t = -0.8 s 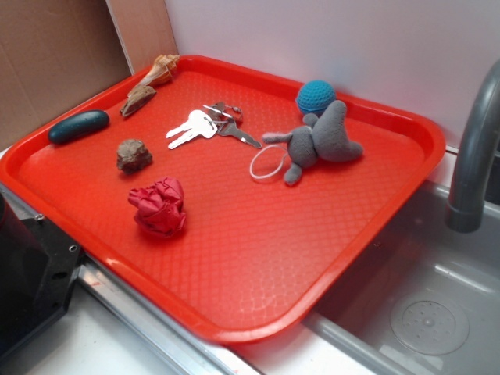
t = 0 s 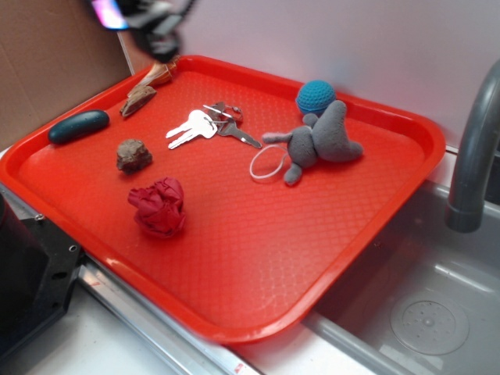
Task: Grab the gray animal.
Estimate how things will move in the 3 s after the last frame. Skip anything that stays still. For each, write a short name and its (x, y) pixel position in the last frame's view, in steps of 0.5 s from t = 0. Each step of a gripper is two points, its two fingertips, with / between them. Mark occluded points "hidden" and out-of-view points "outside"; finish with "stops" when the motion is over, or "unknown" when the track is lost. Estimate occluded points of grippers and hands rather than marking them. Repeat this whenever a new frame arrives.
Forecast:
gray plush mouse: (319, 141) (319, 141) (319, 141) (319, 141) (318, 141) (281, 119) (186, 53)
robot's right gripper: (127, 28)/(166, 49) (195, 75)/(213, 108) (197, 76)/(213, 110) (273, 104)/(288, 141) (319, 116)/(335, 150) (316, 129)/(328, 153) (199, 47)/(223, 66)

